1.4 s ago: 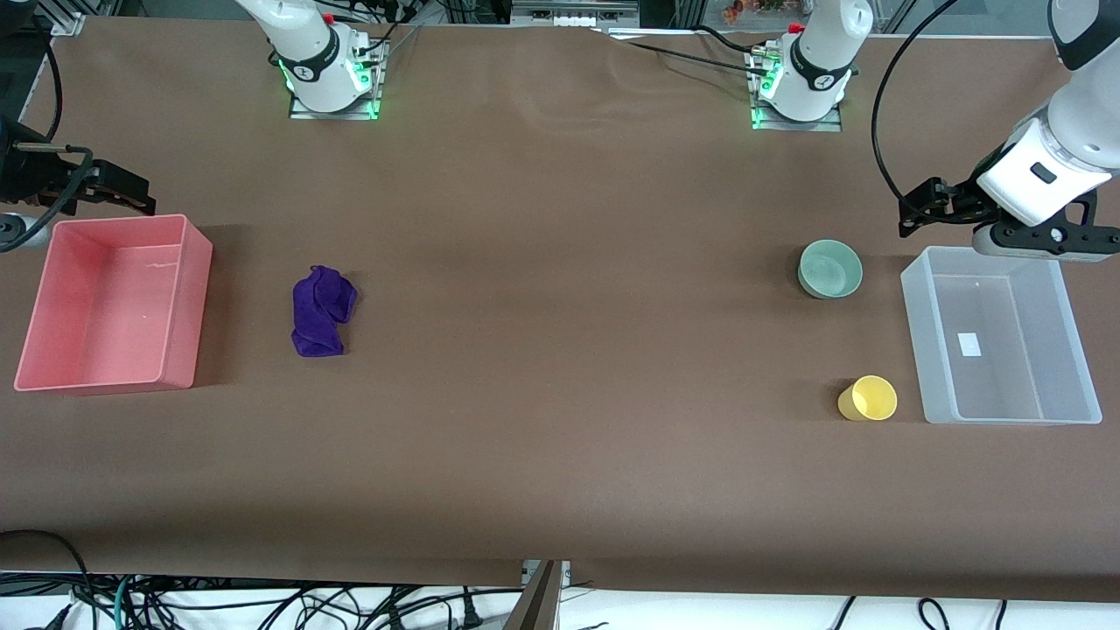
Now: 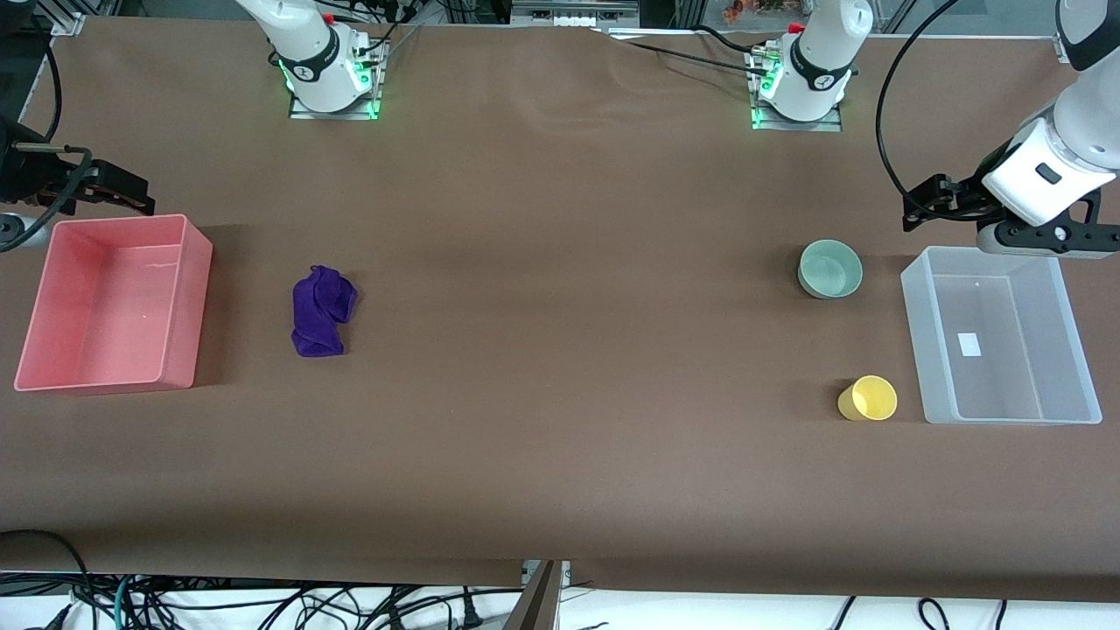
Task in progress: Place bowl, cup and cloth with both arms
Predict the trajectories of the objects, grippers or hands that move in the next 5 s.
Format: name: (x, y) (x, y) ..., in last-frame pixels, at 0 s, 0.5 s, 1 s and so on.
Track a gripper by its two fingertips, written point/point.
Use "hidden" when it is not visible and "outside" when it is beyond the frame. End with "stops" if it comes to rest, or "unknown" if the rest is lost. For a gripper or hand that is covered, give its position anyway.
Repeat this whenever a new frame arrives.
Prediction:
purple cloth: (322, 311) (322, 311) (322, 311) (322, 311) (322, 311) (322, 311) (322, 311) (322, 311) (322, 311) (322, 311) (296, 297)
pale green bowl: (829, 270) (829, 270) (829, 270) (829, 270) (829, 270) (829, 270) (829, 270) (829, 270) (829, 270) (828, 268) (866, 252)
robot's left gripper: (908, 224)/(976, 228) (908, 223)/(975, 227) (907, 220)/(974, 224) (906, 218)/(974, 222) (906, 217)/(973, 221) (902, 208)/(969, 213) (883, 206)/(935, 234) (864, 272)/(897, 310) (833, 271)/(862, 305) (838, 282)/(849, 295) (859, 283)/(860, 284)
robot's right gripper: (76, 208)/(148, 208) (76, 208)/(148, 209) (76, 208)/(148, 209) (76, 208)/(148, 209) (76, 208)/(147, 209) (82, 212)/(153, 213) (161, 263)/(219, 262) (242, 299)/(289, 300) (273, 306)/(316, 308) (291, 306)/(329, 307) (311, 307)/(315, 307)

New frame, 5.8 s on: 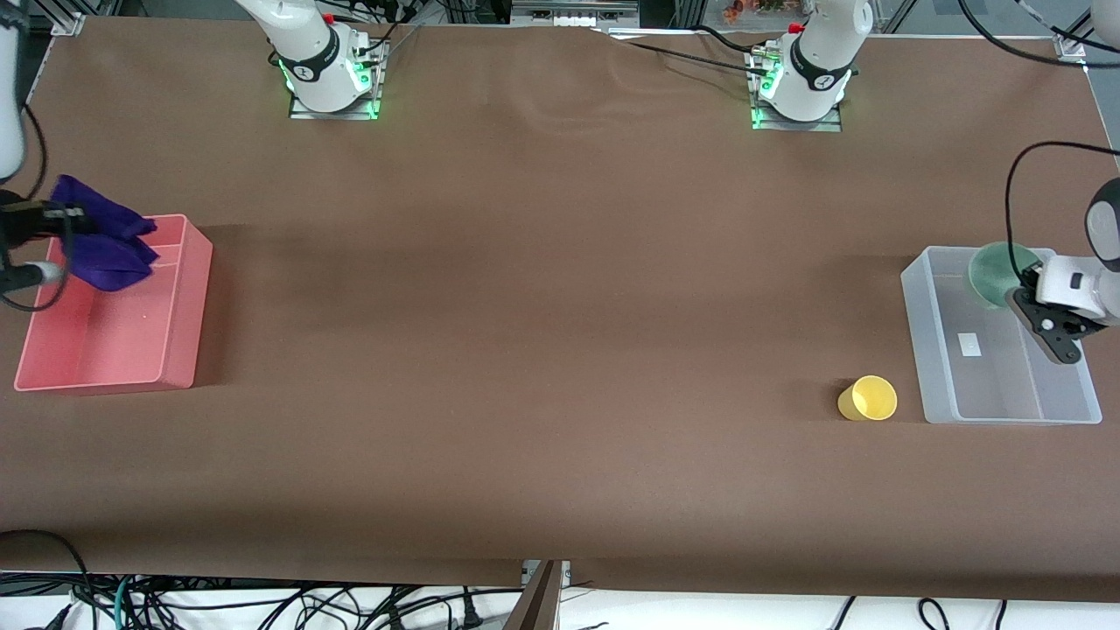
purple cloth: (103, 234) (79, 245) (97, 254) (122, 263) (148, 272) stops
pale green bowl: (1005, 275) (981, 318) stops
yellow cup: (868, 399) (868, 399) (868, 399) (868, 399) (868, 399) (877, 391) (888, 381) (898, 372) (960, 330) (998, 315) (991, 322)
robot's left gripper: (1022, 304)/(1023, 306) (1004, 347)/(1004, 348) (1000, 341)/(1021, 367) (983, 329)/(1031, 366) (887, 365)/(936, 378) (868, 396)/(909, 403) (868, 406)/(880, 409) (902, 382)/(904, 382) (996, 308)/(998, 309) (1010, 326)/(1012, 327) (1000, 333)/(1002, 333)
robot's right gripper: (89, 228)/(94, 227) (59, 236)/(64, 235) (119, 262)/(123, 260) (153, 264)/(157, 263) (156, 268)/(164, 266) (93, 270)/(134, 261) (64, 275)/(121, 254) (118, 264)/(180, 245) (30, 257)/(105, 240) (50, 226)/(121, 221) (61, 211)/(130, 210)

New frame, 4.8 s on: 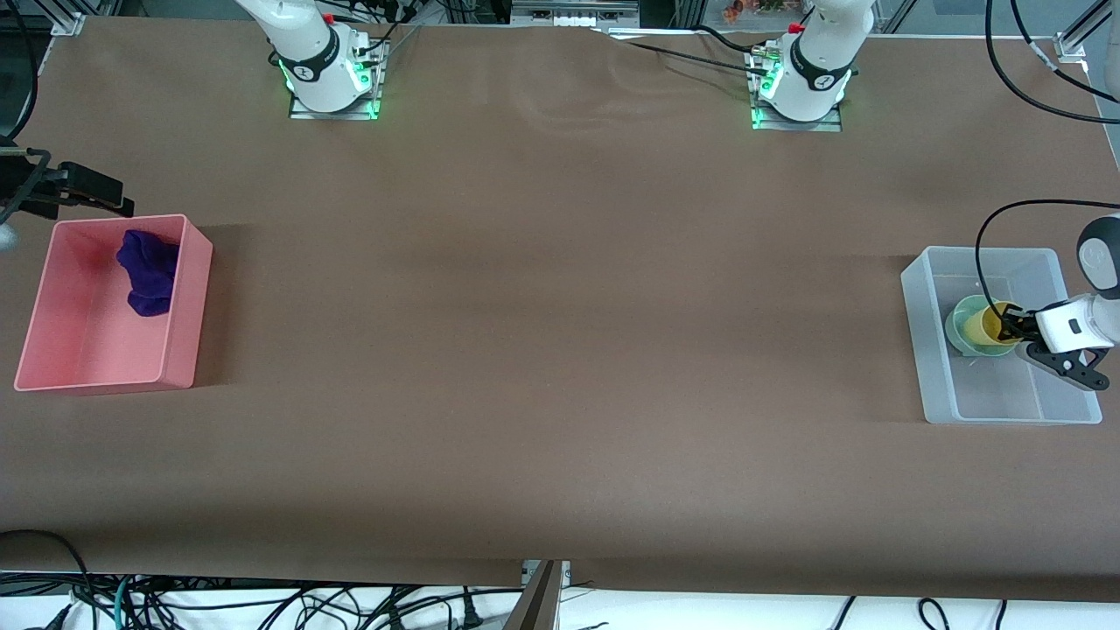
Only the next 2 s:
robot's left gripper: (1004, 334)/(1005, 335) (994, 328)/(1010, 336) (998, 288)/(1051, 312) (953, 262)/(1022, 280) (953, 237)/(1029, 242)

